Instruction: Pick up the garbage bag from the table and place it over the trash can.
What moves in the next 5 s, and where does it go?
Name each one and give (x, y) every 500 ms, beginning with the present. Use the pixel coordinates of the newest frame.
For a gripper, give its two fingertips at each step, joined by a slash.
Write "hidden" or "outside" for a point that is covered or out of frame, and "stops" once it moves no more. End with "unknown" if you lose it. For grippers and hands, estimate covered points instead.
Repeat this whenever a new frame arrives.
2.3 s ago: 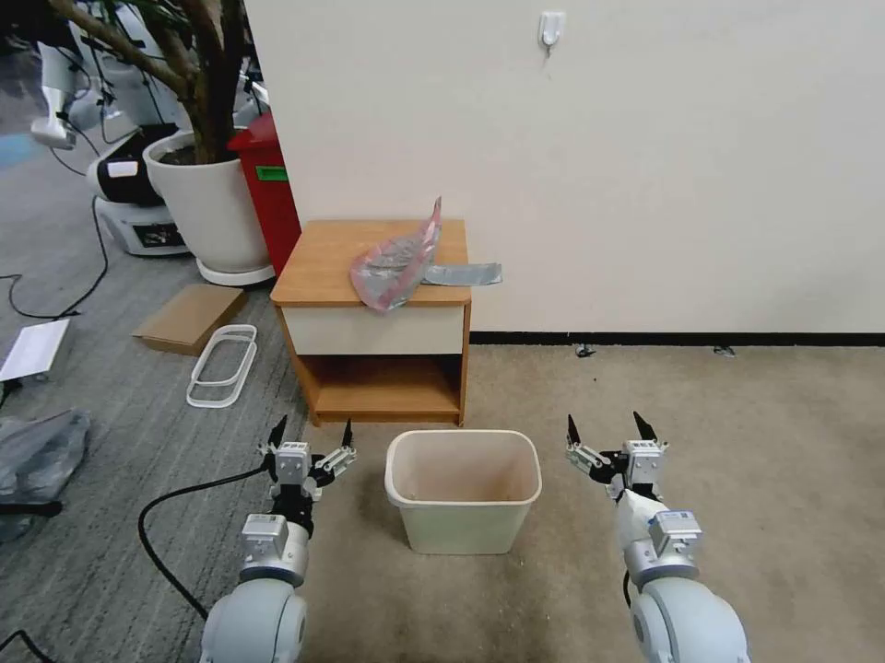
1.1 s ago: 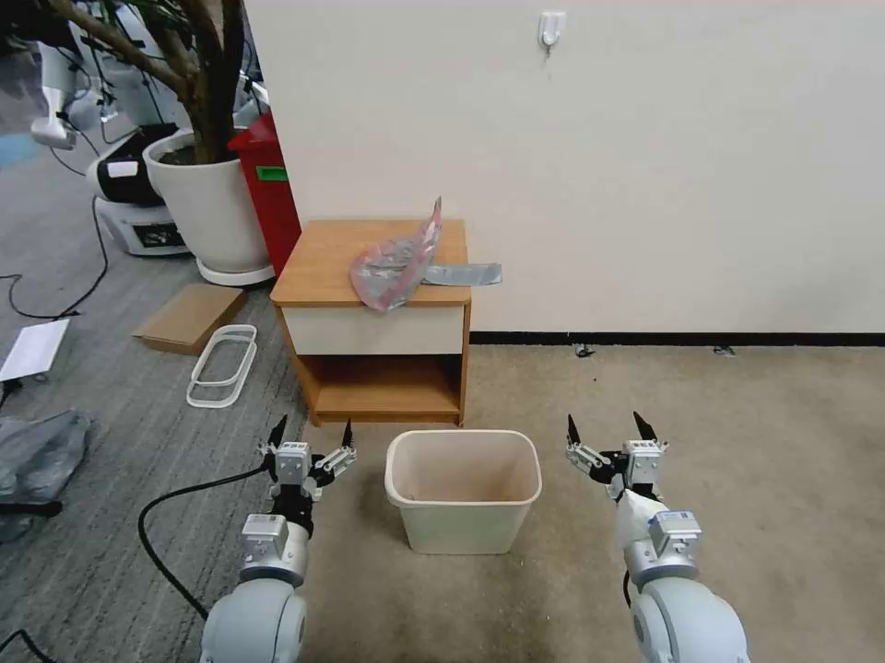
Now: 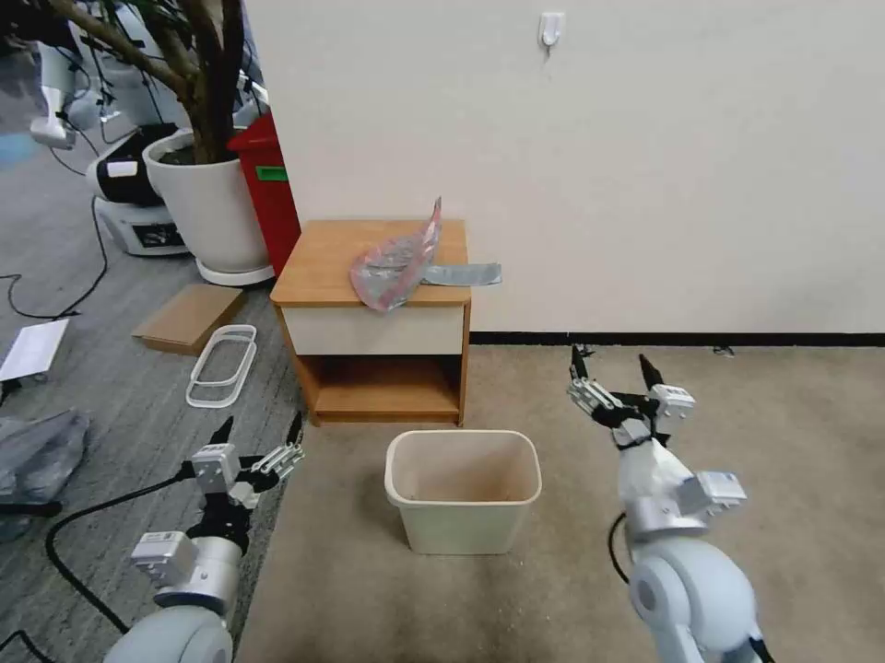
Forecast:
grey garbage bag with pink edge: (412, 268) (412, 268) (412, 268) (412, 268) (412, 268) (412, 268) (420, 272) (423, 322) (380, 454) (390, 467) (398, 467)
robot's left gripper: (233, 422)/(300, 415) (221, 440)/(288, 429) (186, 454)/(257, 439) (153, 463)/(229, 444) (137, 462)/(215, 442) (141, 463)/(219, 444) (145, 469)/(222, 449) (157, 468)/(231, 449) (163, 464)/(236, 444) (173, 454)/(245, 436) (190, 449)/(260, 434)
robot's right gripper: (642, 358)/(577, 349) (542, 345)/(519, 305) (493, 297)/(487, 249) (479, 288)/(472, 243) (474, 280)/(465, 246) (474, 269)/(471, 257) (480, 267)/(480, 267) (500, 301)/(500, 301) (453, 424)/(453, 424) (464, 448)/(462, 447) (520, 444)/(487, 436)

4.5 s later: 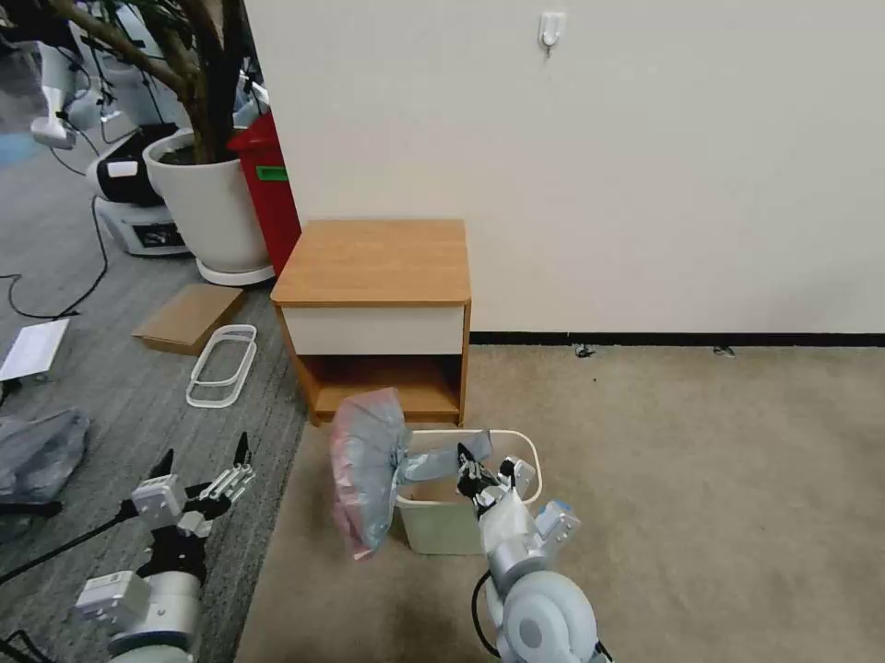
grey garbage bag with pink edge: (390, 467) (398, 467) (409, 466) (413, 464) (413, 464) (415, 463) (416, 463) (418, 462) stops
robot's left gripper: (173, 454)/(245, 436) (190, 449)/(260, 434) (253, 402)/(314, 399) (350, 439)/(398, 422) (350, 461)/(402, 448) (347, 460)/(398, 451) (355, 467)/(401, 462) (360, 475)/(405, 471) (371, 475)/(409, 472) (381, 475)/(414, 472) (382, 475)/(414, 471)
robot's right gripper: (464, 448)/(462, 447) (520, 444)/(487, 436) (561, 426)/(506, 412) (573, 434)/(516, 418) (577, 447)/(521, 430) (584, 449)/(528, 430) (588, 451)/(533, 432) (591, 456)/(536, 436) (593, 459)/(540, 439) (597, 461)/(544, 441) (596, 465)/(543, 445)

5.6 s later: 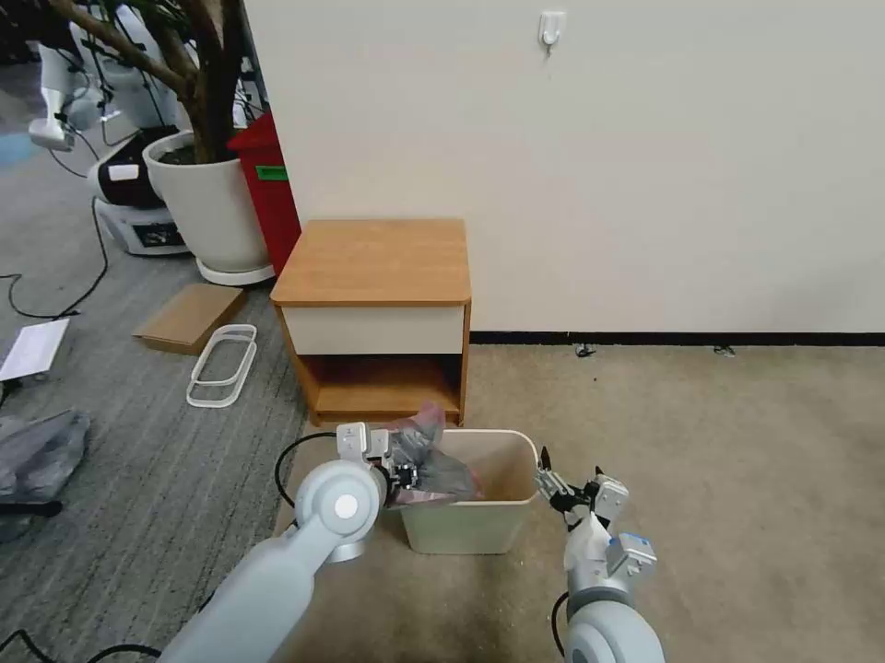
grey garbage bag with pink edge: (423, 463) (423, 463) (420, 463) (408, 460) (409, 463) (415, 461) (421, 459) (421, 461) (416, 459) (430, 441) (437, 421)
cream trash can: (462, 489) (462, 489) (462, 488) (444, 474) (445, 470) (444, 467) (443, 465) (442, 466) (444, 469) (453, 461) (448, 441)
robot's left gripper: (388, 475)/(413, 472) (393, 477)/(406, 474) (398, 475)/(398, 475) (382, 457)/(383, 457) (388, 453)/(389, 453) (391, 448)/(392, 448) (394, 446)/(395, 447) (395, 448)/(396, 448) (393, 454)/(394, 455) (398, 454)/(399, 454) (385, 422)/(386, 422)
robot's right gripper: (597, 470)/(546, 449) (596, 471)/(546, 451) (605, 446)/(549, 429) (517, 425)/(463, 418) (461, 445)/(412, 431) (450, 448)/(406, 434) (444, 444)/(425, 438) (429, 444)/(429, 444) (427, 417)/(427, 417) (471, 380)/(471, 380) (505, 383)/(505, 383)

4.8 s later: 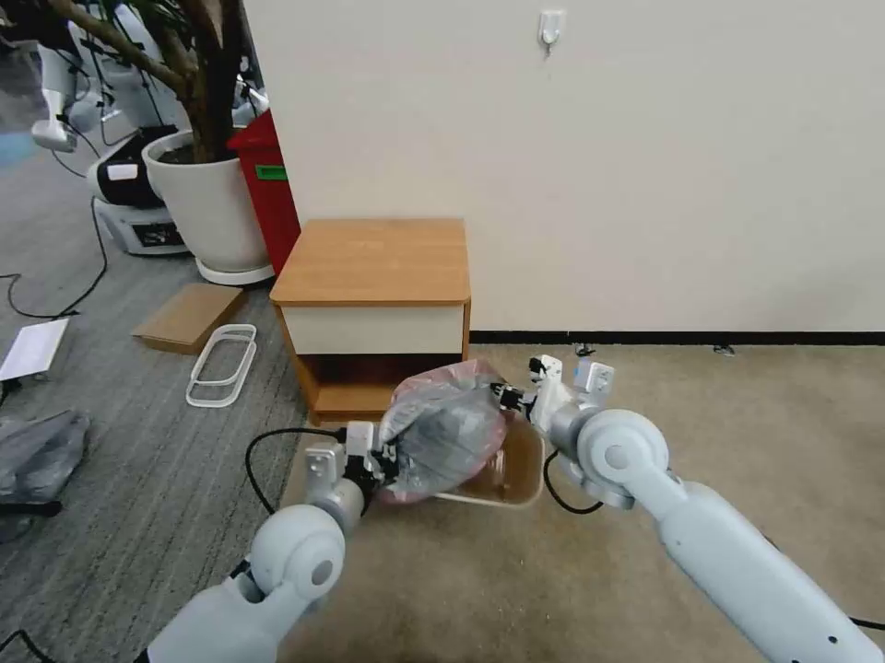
grey garbage bag with pink edge: (441, 428) (431, 412) (427, 412) (430, 418) (430, 414) (427, 410) (423, 407) (419, 400) (415, 391) (418, 389) (424, 386)
cream trash can: (460, 454) (433, 427) (425, 422) (427, 426) (429, 423) (427, 420) (422, 417) (415, 411) (409, 405) (411, 403) (415, 401)
robot's left gripper: (396, 439)/(397, 439) (366, 400)/(367, 400) (355, 391)/(356, 391) (360, 394)/(362, 393) (363, 391)/(365, 391) (359, 390)/(360, 389) (359, 397)/(360, 397) (350, 407)/(351, 407) (347, 409)/(348, 408) (347, 406)/(348, 406) (359, 407)/(360, 407)
robot's right gripper: (492, 385)/(492, 385) (520, 387)/(520, 387) (524, 395)/(524, 395) (527, 422)/(527, 422) (523, 433)/(519, 432) (542, 423)/(508, 427) (559, 398)/(507, 414) (562, 370)/(510, 394) (575, 360)/(523, 381) (543, 376)/(494, 360) (478, 406)/(441, 377)

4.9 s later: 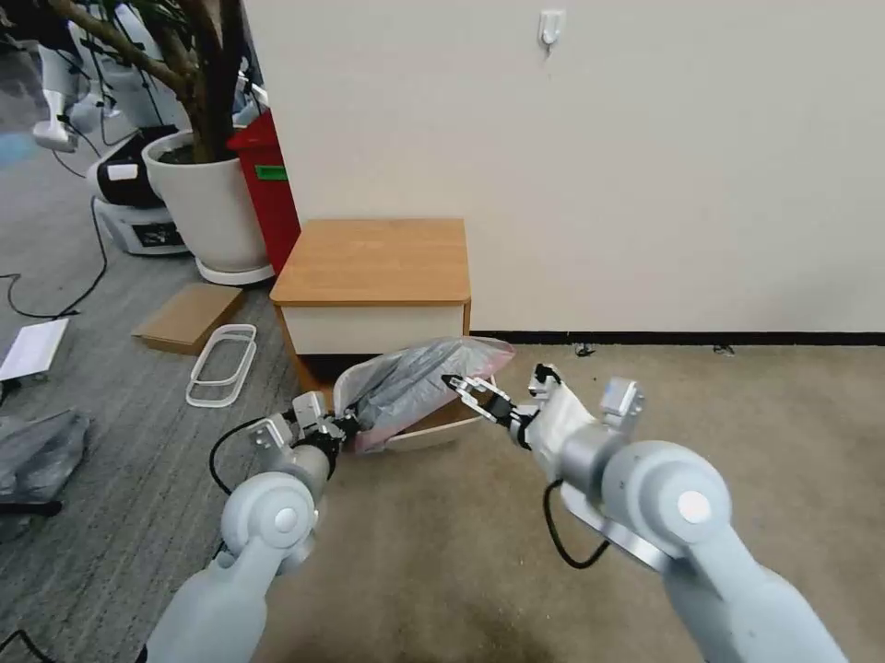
grey garbage bag with pink edge: (422, 385) (430, 389) (432, 391) (429, 392) (425, 388) (421, 385) (420, 386) (418, 391) (411, 396) (401, 402) (393, 410)
cream trash can: (413, 401) (421, 401) (426, 402) (424, 402) (419, 396) (414, 390) (413, 390) (411, 395) (404, 398) (393, 402) (383, 410)
robot's left gripper: (356, 406)/(356, 406) (364, 408)/(365, 407) (367, 410)/(368, 410) (367, 412)/(367, 411) (361, 411)/(362, 411) (351, 407)/(351, 406) (348, 406)/(349, 405) (352, 419)/(353, 418) (339, 414)/(340, 413) (328, 414)/(329, 414) (317, 416)/(318, 416)
robot's right gripper: (484, 408)/(445, 379) (482, 402)/(445, 375) (470, 391)/(451, 378) (458, 380)/(458, 380) (470, 372)/(470, 372) (482, 376)/(482, 376) (488, 387)/(488, 387) (496, 393)/(495, 393) (515, 405)/(489, 395) (522, 393)/(480, 383) (502, 396)/(472, 392)

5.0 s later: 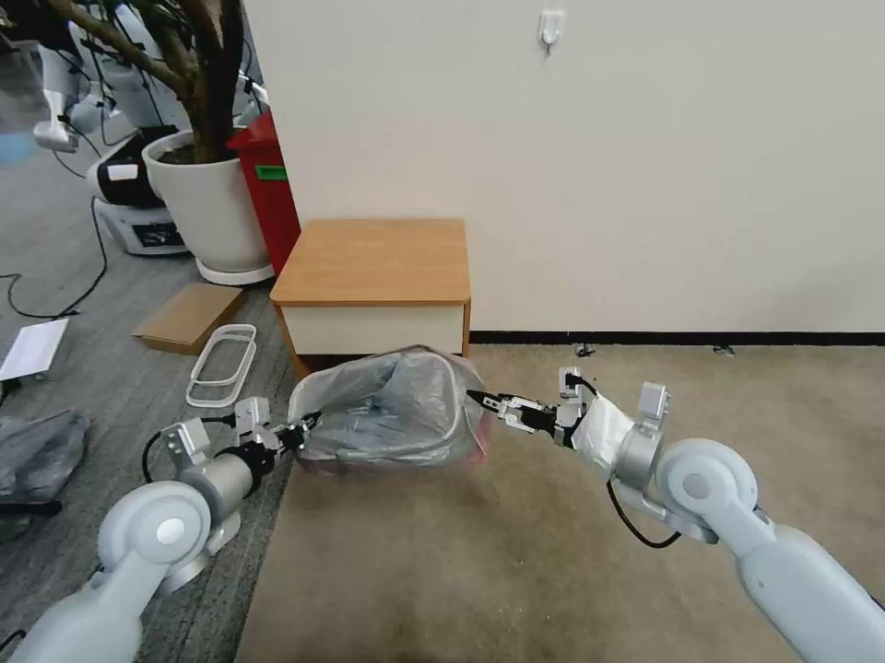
grey garbage bag with pink edge: (393, 410) (398, 417) (404, 423) (410, 425) (415, 426) (418, 428) (413, 427) (400, 419) (383, 413) (374, 421) (378, 435)
cream trash can: (383, 410) (387, 416) (392, 422) (400, 426) (410, 431) (415, 436) (408, 435) (393, 424) (378, 416) (372, 422) (376, 435)
robot's left gripper: (317, 416)/(318, 416) (322, 418)/(323, 417) (328, 424)/(329, 424) (336, 430)/(337, 430) (349, 429)/(350, 428) (356, 438)/(357, 438) (349, 442)/(350, 441) (331, 431)/(333, 431) (315, 425)/(317, 424) (296, 414)/(297, 414) (306, 419)/(308, 419)
robot's right gripper: (502, 396)/(472, 392) (494, 392)/(476, 389) (486, 393)/(484, 393) (491, 410)/(491, 410) (488, 416)/(488, 416) (486, 419)/(486, 419) (505, 412)/(495, 414) (537, 395)/(500, 405) (552, 370)/(511, 388) (483, 369)/(469, 381) (391, 439)/(391, 439)

